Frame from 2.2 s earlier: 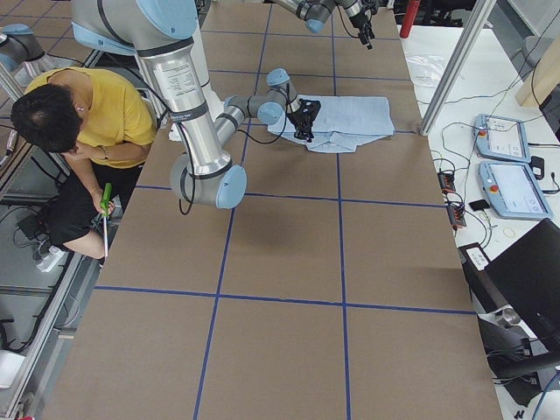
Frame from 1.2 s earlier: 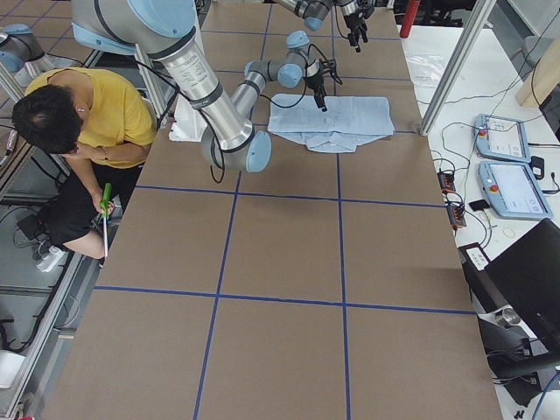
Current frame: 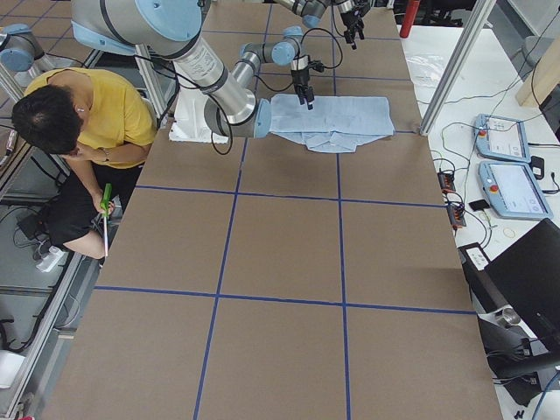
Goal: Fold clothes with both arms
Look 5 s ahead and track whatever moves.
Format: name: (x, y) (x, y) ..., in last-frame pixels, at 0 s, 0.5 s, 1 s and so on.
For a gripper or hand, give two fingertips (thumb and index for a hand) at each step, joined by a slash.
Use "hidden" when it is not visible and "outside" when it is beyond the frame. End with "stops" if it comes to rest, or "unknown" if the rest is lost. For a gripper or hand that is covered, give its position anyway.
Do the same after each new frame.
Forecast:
robot's right gripper: (302, 105)/(310, 110) (298, 114)/(307, 117) (299, 116)/(307, 119) (299, 114)/(304, 117) (298, 115)/(302, 118) (300, 118)/(301, 119) (301, 117)/(302, 117) (308, 116)/(308, 116) (309, 126)/(309, 126) (305, 143)/(305, 143) (307, 148)/(308, 150)

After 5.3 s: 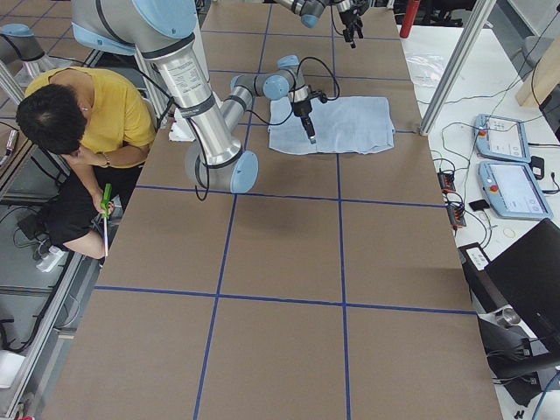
robot's left gripper: (361, 40)/(353, 49) (346, 48)/(340, 54) (311, 75)/(307, 80) (292, 93)/(289, 100) (287, 98)/(286, 104) (286, 101)/(286, 101) (286, 98)/(285, 100) (283, 92)/(282, 99) (279, 96)/(277, 102) (277, 98)/(275, 103) (275, 101)/(275, 101)
robot's right gripper: (311, 139)/(314, 144) (319, 120)/(322, 134) (317, 123)/(320, 139) (317, 123)/(320, 140) (317, 123)/(320, 140) (316, 123)/(317, 139) (313, 120)/(312, 137) (312, 120)/(312, 137) (312, 121)/(311, 137) (311, 121)/(311, 138) (306, 119)/(302, 136)

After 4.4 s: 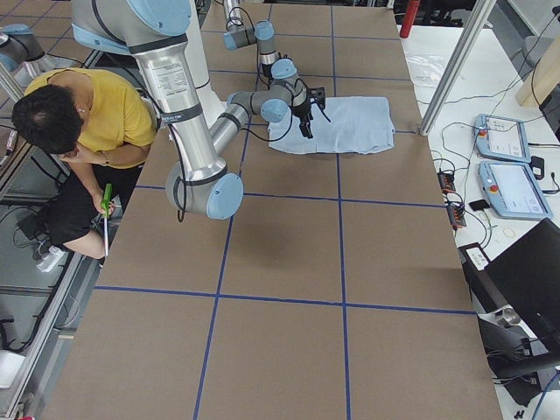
light blue shirt: (332, 125) (332, 125) (332, 125) (332, 125) (332, 125) (332, 124) (333, 124) (325, 123) (312, 121) (308, 122) (316, 123)
robot's left gripper: (277, 97)/(275, 103) (275, 101)/(275, 101) (275, 101)/(275, 101) (276, 100)/(276, 101) (276, 100)/(276, 100) (276, 100)/(276, 100) (276, 99)/(276, 99) (271, 88)/(271, 89) (261, 68)/(261, 68) (277, 74)/(277, 74) (312, 78)/(312, 79)
robot's right gripper: (311, 121)/(311, 138) (308, 120)/(305, 137) (290, 121)/(280, 134) (275, 122)/(264, 133) (277, 126)/(267, 134) (277, 126)/(272, 129) (277, 128)/(276, 128) (276, 119)/(276, 119) (259, 99)/(259, 99) (286, 94)/(286, 94) (316, 107)/(316, 108)

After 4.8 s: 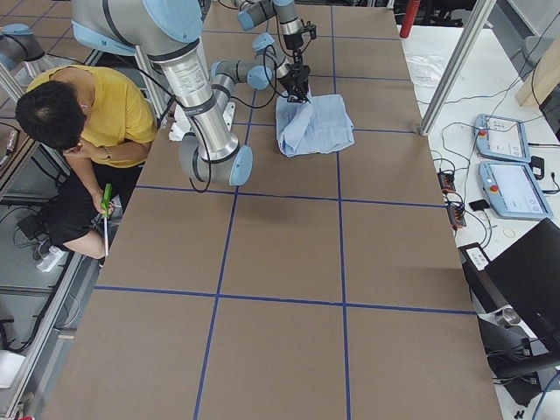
light blue shirt: (314, 123) (319, 123) (323, 123) stops
robot's left gripper: (303, 77)/(303, 77) (326, 87)/(326, 87) (334, 92)/(334, 92) (338, 90)/(338, 91) (341, 92)/(341, 93) (343, 85)/(343, 93) (339, 89)/(338, 99) (337, 95)/(336, 105) (339, 101)/(339, 103) (346, 97)/(346, 97) (352, 91)/(352, 93)
robot's right gripper: (309, 105)/(309, 105) (326, 109)/(326, 109) (341, 109)/(341, 109) (350, 113)/(350, 113) (353, 104)/(349, 112) (358, 102)/(352, 118) (358, 111)/(355, 128) (357, 113)/(354, 130) (356, 113)/(353, 130) (354, 113)/(351, 130) (347, 114)/(343, 131)

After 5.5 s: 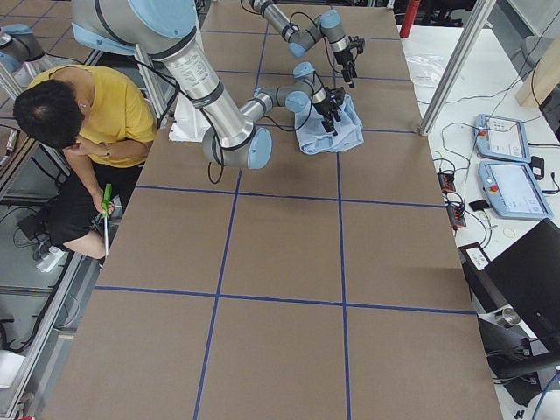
hand on the left: (71, 138)/(61, 149) (70, 139)/(61, 150) (70, 141)/(60, 151) (71, 150)/(65, 160) (73, 162)/(71, 171) (76, 174)/(77, 182) (92, 197)/(88, 205) (103, 212)/(96, 220) (103, 212)/(98, 220) (104, 213)/(99, 220) (105, 214)/(102, 221)
robot's left gripper: (355, 79)/(352, 88) (355, 78)/(352, 87) (352, 75)/(350, 84) (352, 75)/(349, 84) (352, 75)/(349, 84) (352, 75)/(349, 84) (352, 75)/(349, 84) (352, 75)/(349, 84) (352, 75)/(349, 84) (352, 75)/(349, 84) (347, 67)/(344, 76)
robot's right gripper: (339, 122)/(336, 135) (339, 129)/(339, 140) (358, 135)/(358, 145) (370, 128)/(369, 141) (355, 118)/(351, 133) (345, 125)/(343, 135) (341, 128)/(339, 136) (340, 134)/(340, 134) (342, 137)/(342, 137) (347, 133)/(346, 137) (359, 124)/(357, 139)

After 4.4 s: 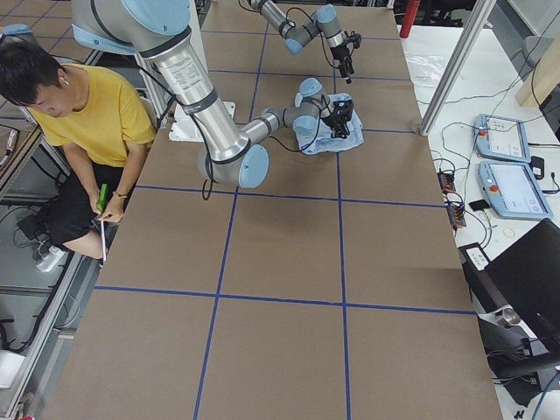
green-handled reacher stick: (102, 220) (102, 221) (101, 223) (93, 232) (89, 238) (86, 242) (86, 242) (86, 242) (88, 241) (91, 238) (94, 236)
hand on the left: (104, 213)/(99, 220) (105, 214)/(102, 221) (106, 215)/(105, 222) (104, 211)/(102, 220) (103, 208)/(100, 217) (101, 205)/(98, 214) (96, 191)/(92, 198) (101, 195)/(96, 202) (105, 202)/(101, 211) stops
hand on the right: (103, 205)/(98, 213) (103, 206)/(98, 214) (102, 207)/(97, 214) (95, 208)/(90, 216) (90, 208)/(84, 216) (85, 208)/(80, 217) (84, 208)/(79, 217) (85, 208)/(80, 217) (87, 208)/(82, 217) (90, 207)/(85, 216) (93, 207)/(88, 216)
robot's left gripper: (352, 75)/(349, 84) (348, 70)/(345, 79) (341, 39)/(335, 50) (335, 0)/(327, 11) outside outside outside stops
robot's right gripper: (346, 135)/(345, 137) (357, 124)/(356, 138) (362, 140)/(366, 157) (348, 200)/(357, 222) (299, 260)/(300, 289) (282, 272)/(280, 302) (281, 272)/(279, 303) (283, 271)/(281, 301) stops

